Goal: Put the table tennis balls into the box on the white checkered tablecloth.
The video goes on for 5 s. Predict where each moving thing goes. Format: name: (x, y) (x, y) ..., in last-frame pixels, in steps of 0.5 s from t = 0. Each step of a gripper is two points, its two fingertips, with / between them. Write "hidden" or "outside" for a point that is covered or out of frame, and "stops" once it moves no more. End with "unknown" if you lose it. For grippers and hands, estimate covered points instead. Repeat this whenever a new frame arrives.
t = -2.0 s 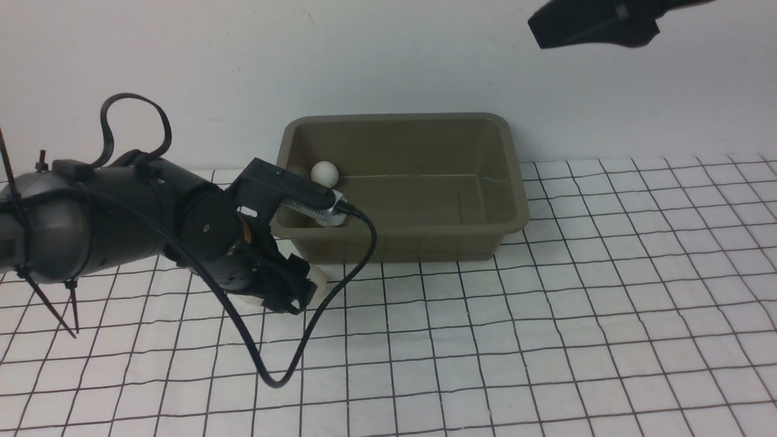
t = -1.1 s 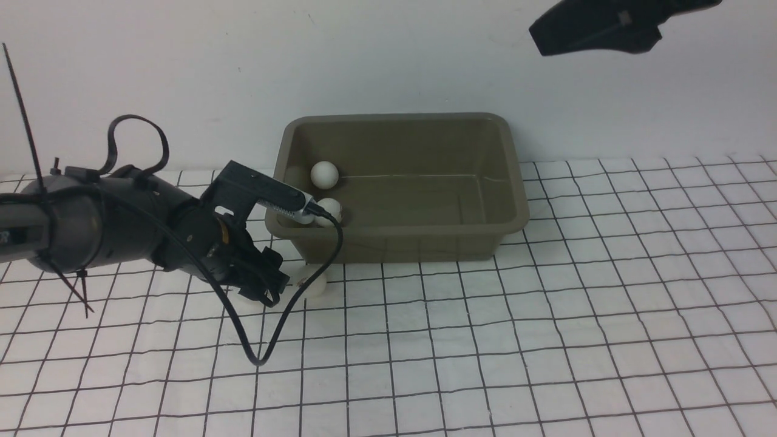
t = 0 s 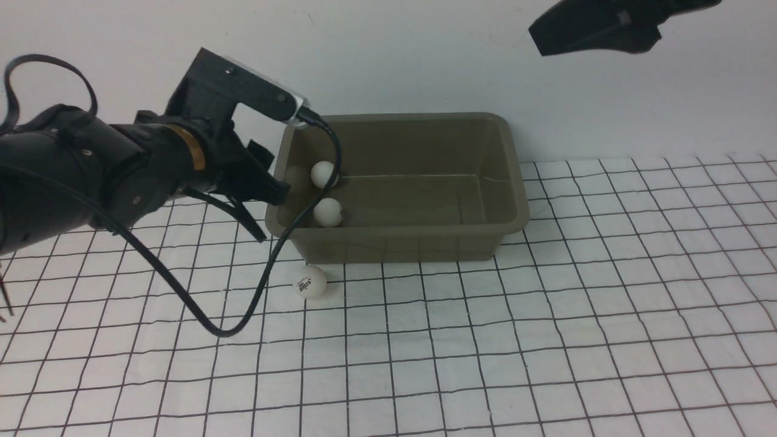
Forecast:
white table tennis ball: (312, 283) (312, 283) (312, 283) (312, 283) (312, 283) hidden (319, 276) (327, 274) (353, 272) (349, 235) (349, 199)
robot's left gripper: (305, 151)/(343, 177) (194, 129)/(244, 148) (243, 246)/(283, 264) (278, 262)/(320, 279) (308, 276)/(348, 293) (311, 287)/(347, 303) (315, 292)/(341, 303) (334, 241)/(364, 256) (335, 185)/(360, 201) (283, 174)/(323, 196) (156, 86)/(218, 113)
robot's right gripper: (542, 33)/outside (542, 33)/outside (542, 36)/outside (543, 38)/(579, 0) (543, 39)/(579, 1) (544, 41)/(580, 4) (544, 44)/(580, 6) (545, 51)/(580, 14) (545, 52)/(580, 14) (545, 45)/(580, 8) outside

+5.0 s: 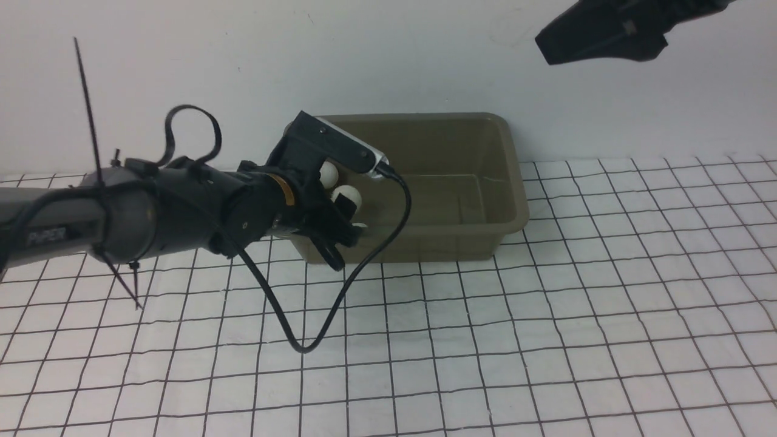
white table tennis ball: (346, 200) (390, 174) (425, 175) (456, 174) (469, 172) stops
robot's left gripper: (163, 89)/(223, 117) (133, 63)/(198, 90) (134, 59)/(200, 86) (138, 59)/(203, 84) (143, 60)/(198, 82) (144, 61)/(198, 82) (144, 61)/(198, 82) (145, 53)/(200, 75) (151, 57)/(205, 77) (166, 64)/(218, 83) (189, 87)/(237, 106)
robot's right gripper: outside outside outside outside outside (764, 434)/outside outside (753, 431)/outside outside stops

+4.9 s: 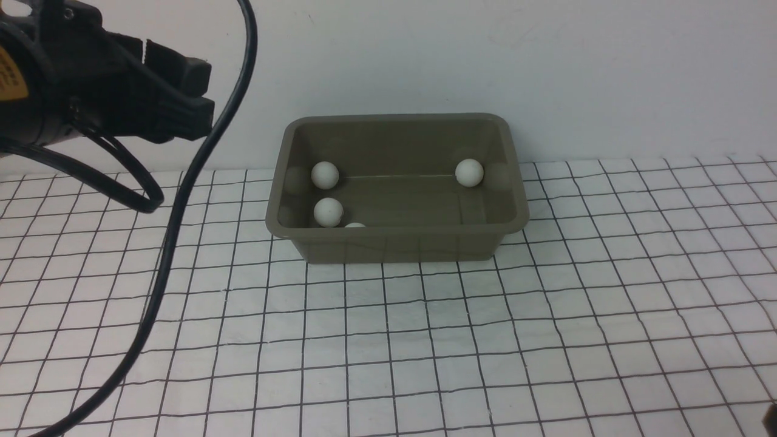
robot's left gripper: (186, 84)/(235, 103) (113, 142)/(165, 155) outside/(38, 279) outside/(1, 404) outside outside outside outside stops

